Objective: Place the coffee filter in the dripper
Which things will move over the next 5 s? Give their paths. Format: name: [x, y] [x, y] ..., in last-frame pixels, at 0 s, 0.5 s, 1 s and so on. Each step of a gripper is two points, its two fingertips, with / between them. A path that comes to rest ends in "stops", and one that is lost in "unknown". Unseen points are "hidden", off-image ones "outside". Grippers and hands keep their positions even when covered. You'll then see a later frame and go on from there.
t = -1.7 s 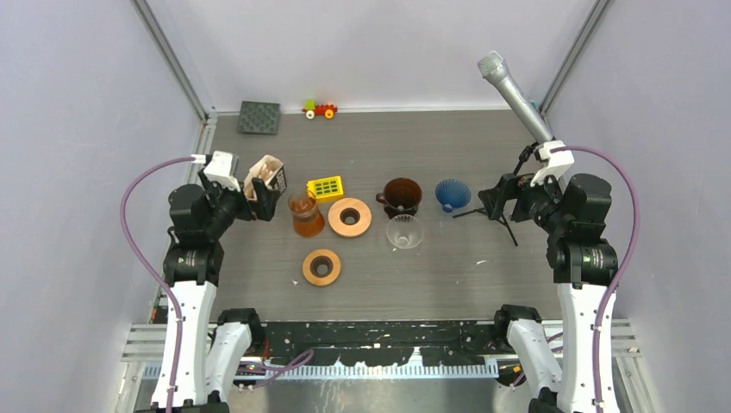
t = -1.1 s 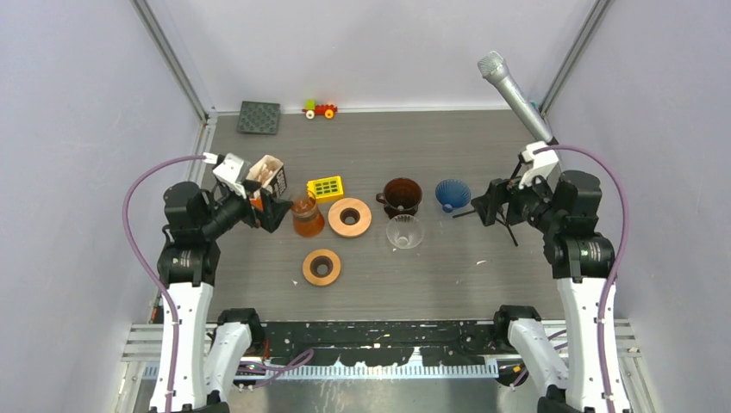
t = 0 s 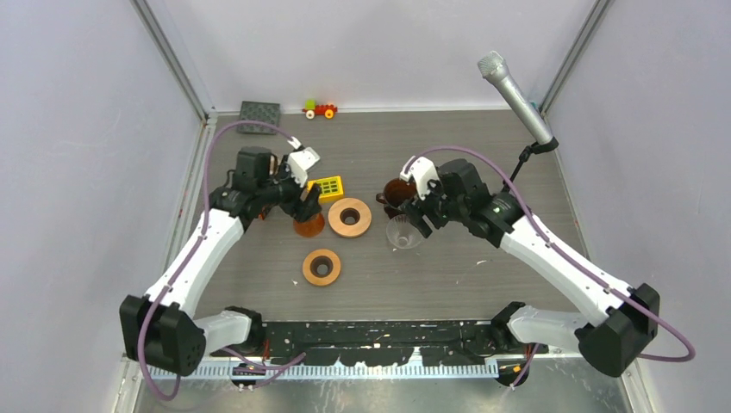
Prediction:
amber glass carafe: [306, 214] [306, 214] [306, 214] [306, 214] [306, 214] [316, 214] [351, 240] [366, 258] [368, 259] [366, 251] [365, 246]
robot's left gripper: [304, 189]/[320, 208] [312, 199]/[324, 213] [306, 202]/[319, 216] [305, 197]/[318, 213] [309, 208]/[317, 217] [315, 209]/[316, 210] [353, 252]/[353, 253] [369, 268]/[369, 269] [370, 265]/[370, 267] [369, 251]/[369, 254] [360, 231]/[366, 260]
robot's right gripper: [412, 221]/[429, 200] [421, 219]/[439, 198] [422, 220]/[440, 200] [404, 219]/[417, 201] [409, 217]/[422, 201] [431, 198]/[447, 184] [447, 191]/[464, 179] stops

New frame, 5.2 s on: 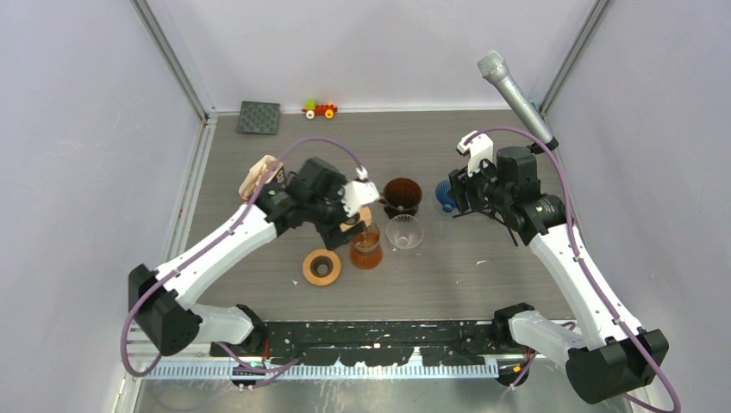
wooden ring holder: [321, 267] [321, 267] [321, 267] [323, 264] [338, 245] [352, 227] [358, 225] [362, 229] stops
robot's left gripper: [337, 210]/[350, 241] [300, 229]/[318, 251] [305, 243]/[320, 260] [312, 252]/[322, 262] [306, 243]/[312, 250] [338, 204]/[344, 212] [356, 212]/[362, 220] [357, 214]/[362, 222] [357, 214]/[364, 226] [351, 203]/[364, 224] [331, 189]/[346, 214]
robot's right gripper: [450, 193]/[467, 182] [449, 194]/[467, 183] [449, 195]/[466, 184] [449, 195]/[467, 184] [449, 195]/[466, 184] [449, 195]/[467, 184] [450, 194]/[467, 183] [449, 195]/[467, 183] [449, 195]/[467, 183] [439, 203]/[456, 192] [414, 232]/[427, 219]

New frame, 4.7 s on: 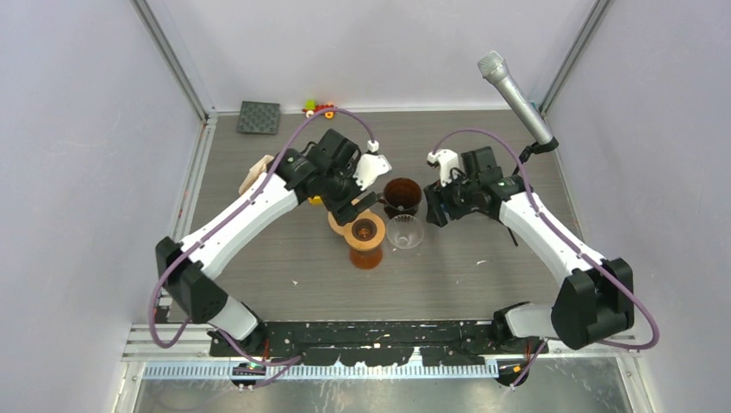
clear glass dripper: [404, 232] [404, 232] [404, 232] [404, 232] [404, 234] [401, 208] [379, 219] [368, 224] [365, 223] stops
robot's left gripper: [340, 194]/[355, 219] [327, 185]/[343, 211] [328, 182]/[344, 209] [326, 183]/[342, 210] [321, 179]/[340, 208] [301, 164]/[330, 183] [298, 156]/[329, 171] [294, 169]/[325, 185] [298, 174]/[327, 191] [322, 199]/[341, 208] [343, 214]/[351, 217]
robot's right gripper: [428, 220]/[444, 208] [412, 233]/[424, 222] [412, 232]/[422, 222] [412, 231]/[417, 227] [415, 226]/[415, 226] [418, 194]/[418, 194] [387, 213]/[387, 212] [376, 212]/[376, 212] stops

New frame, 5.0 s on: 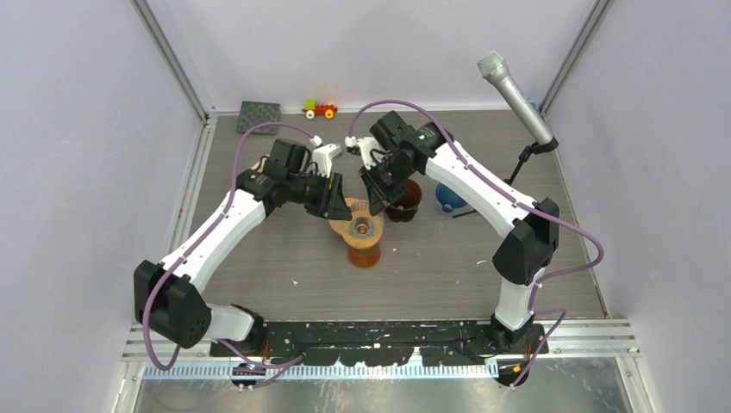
robot's left gripper: [344, 214]/[351, 217] [349, 214]/[351, 215] [348, 213]/[351, 213] [349, 212]/[351, 213] [349, 213]/[352, 214] [351, 211]/[354, 212] [354, 209]/[356, 211] [353, 210]/[356, 211] [354, 209]/[356, 210] [348, 211]/[355, 217] [311, 184]/[332, 195]
robot's right gripper: [373, 214]/[373, 214] [372, 213]/[372, 213] [371, 213]/[371, 213] [371, 213]/[371, 213] [371, 213]/[371, 213] [372, 213]/[372, 213] [371, 213]/[371, 213] [370, 212]/[370, 212] [368, 216]/[371, 213] [368, 207]/[373, 203] [392, 188]/[399, 182]

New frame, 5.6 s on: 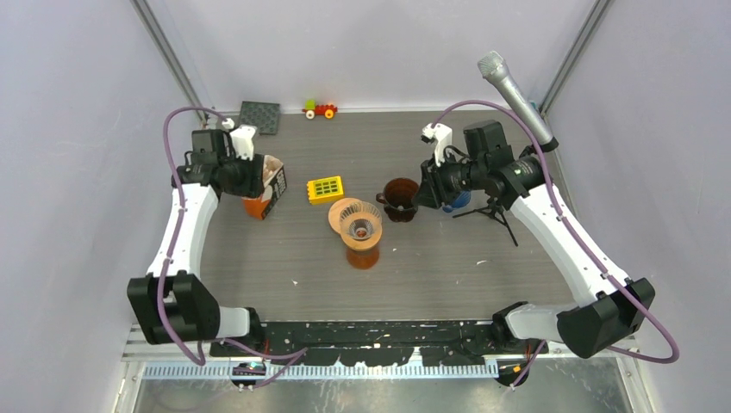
robot's left gripper: [247, 185]/[264, 189] [253, 192]/[261, 194] [255, 191]/[258, 192] [256, 187]/[256, 187] [251, 180]/[254, 181] [248, 176]/[258, 179] [250, 171]/[259, 173] stops

